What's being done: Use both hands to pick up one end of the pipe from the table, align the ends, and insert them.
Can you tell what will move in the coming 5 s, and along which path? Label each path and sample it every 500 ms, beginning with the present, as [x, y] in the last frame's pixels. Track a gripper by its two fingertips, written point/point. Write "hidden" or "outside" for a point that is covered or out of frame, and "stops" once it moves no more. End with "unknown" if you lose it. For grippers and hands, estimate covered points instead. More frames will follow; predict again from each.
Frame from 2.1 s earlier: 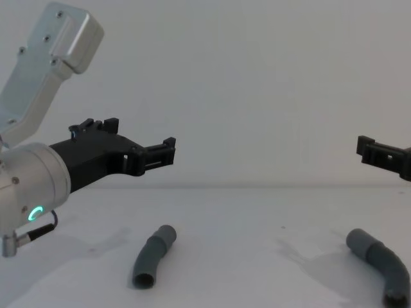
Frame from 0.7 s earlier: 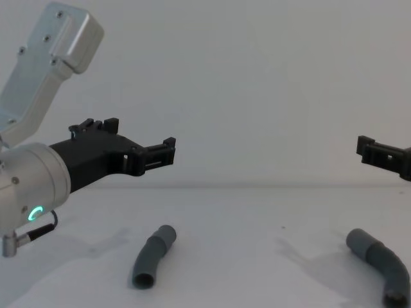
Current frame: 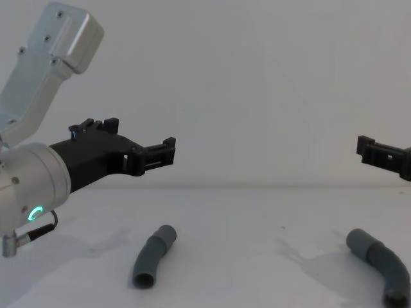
left gripper: [171, 148]/[113, 128] [171, 148]/[113, 128] [173, 151]/[115, 130] [172, 171]/[115, 153] [168, 198]/[109, 180] [170, 212]/[114, 195] [174, 225]/[119, 209] [178, 239]/[125, 223] [182, 247]/[129, 231] [186, 248]/[134, 234] [193, 249]/[140, 235]

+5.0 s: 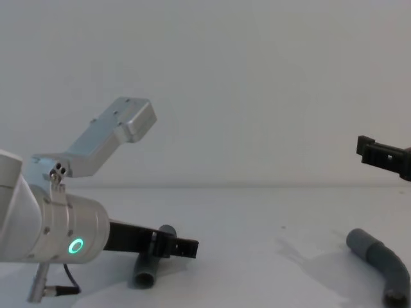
left gripper: [193, 249]/[140, 235] [196, 248]/[144, 234] [187, 245]/[156, 237] [182, 244]/[163, 239] stops
right gripper: [363, 146]/[410, 130] [363, 146]/[410, 130] [363, 146]/[410, 130] [363, 146]/[410, 130] [363, 146]/[410, 130] [363, 146]/[410, 130] [363, 146]/[410, 130] [362, 147]/[410, 131] [357, 154]/[410, 142] [348, 177]/[409, 172] [347, 204]/[407, 202]

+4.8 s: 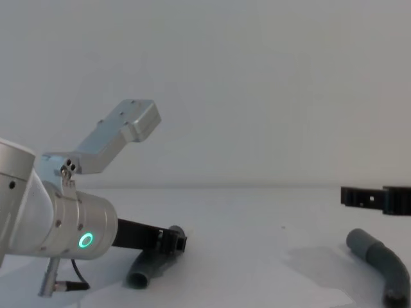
gray hose with white connector: [157, 252] [157, 252] [157, 252] [157, 252] [157, 252] [157, 252] [157, 252] [157, 252] [157, 252] [160, 250] [171, 223]
gray hose with gray socket: [385, 262] [385, 262] [385, 262] [385, 262] [385, 262] [385, 262] [385, 262] [385, 263] [384, 263] [382, 257] [380, 217]
left gripper: [182, 244]/[164, 239] [182, 244]/[164, 239] [182, 244]/[164, 239] [182, 244]/[164, 239] [182, 244]/[164, 239] [182, 244]/[164, 239] [182, 244]/[164, 239] [182, 244]/[164, 239] [182, 244]/[164, 239] [185, 241]/[167, 237] [196, 218]/[179, 212]
right gripper: [345, 196]/[406, 194] [349, 217]/[408, 215] [353, 239]/[410, 236] [357, 256]/[410, 252] [357, 264]/[410, 261] [355, 269]/[410, 265] [358, 272]/[410, 267] [368, 272]/[410, 267] [377, 271]/[403, 266] [377, 264]/[400, 259] [374, 223]/[397, 218]

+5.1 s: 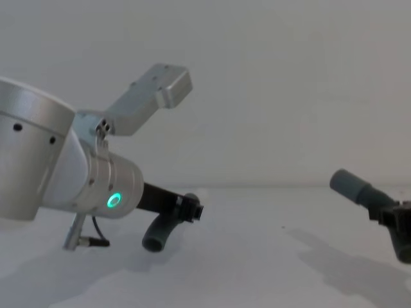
gray hose with white connector: [173, 216] [175, 201] [163, 196] [155, 194] [164, 190] [179, 192] [192, 200] [197, 208] [197, 216] [197, 222] [201, 223]
gray hose with gray socket: [379, 207] [384, 190] [391, 202] [396, 211] [399, 218] [398, 226] [396, 231] [394, 235] [392, 240] [389, 244] [386, 248]
left gripper: [198, 212]/[181, 206] [203, 199]/[186, 192] [194, 193]/[177, 185] [188, 190]/[171, 182] [197, 188]/[181, 178] [212, 193]/[198, 181] [224, 204]/[213, 190] [229, 214]/[219, 198] [229, 222]/[220, 205] [229, 229]/[222, 211] [233, 230]/[225, 212]
right gripper: [374, 213]/[396, 209] [381, 198]/[401, 191] [394, 215]/[410, 205] [401, 227]/[410, 213] [406, 234]/[410, 218] [406, 242]/[410, 225] [404, 247]/[410, 230] [402, 252]/[410, 234] [401, 257]/[410, 238] [399, 261]/[408, 241] [396, 266]/[405, 245]

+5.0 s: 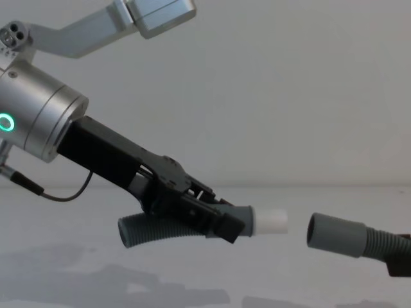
gray hose with white connector: [201, 223] [205, 225] [207, 225] [207, 227] [207, 228] [211, 229] [212, 228] [207, 223] [203, 218] [205, 219] [207, 222]
gray hose with gray socket: [386, 248] [378, 247] [374, 251] [373, 255] [372, 259] [373, 261] [374, 256] [374, 253] [371, 251] [366, 249] [363, 246]
left gripper: [233, 230]/[225, 212] [237, 232]/[229, 214] [238, 232]/[230, 214] [238, 233]/[230, 215] [239, 235]/[231, 217] [242, 235]/[235, 218] [243, 235]/[235, 217] [238, 229]/[229, 212] [234, 224]/[226, 208] [236, 225]/[228, 209] [238, 229]/[230, 212]
right gripper: [396, 266]/[405, 245] [387, 264]/[397, 244] [382, 267]/[392, 248] [381, 272]/[391, 252] [381, 276]/[391, 256] [382, 278]/[391, 258] [383, 274]/[393, 254] [383, 271]/[393, 251] [380, 269]/[390, 249] [374, 266]/[384, 247] [371, 263]/[381, 244]

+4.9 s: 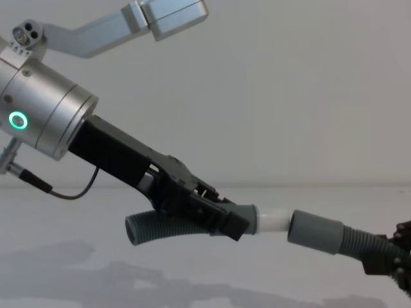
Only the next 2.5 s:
gray hose with white connector: [207, 221] [209, 226] [215, 227] [218, 227] stops
left gripper: [238, 228]/[229, 211] [240, 232]/[232, 214] [246, 233]/[238, 215] [249, 233]/[240, 215] stops

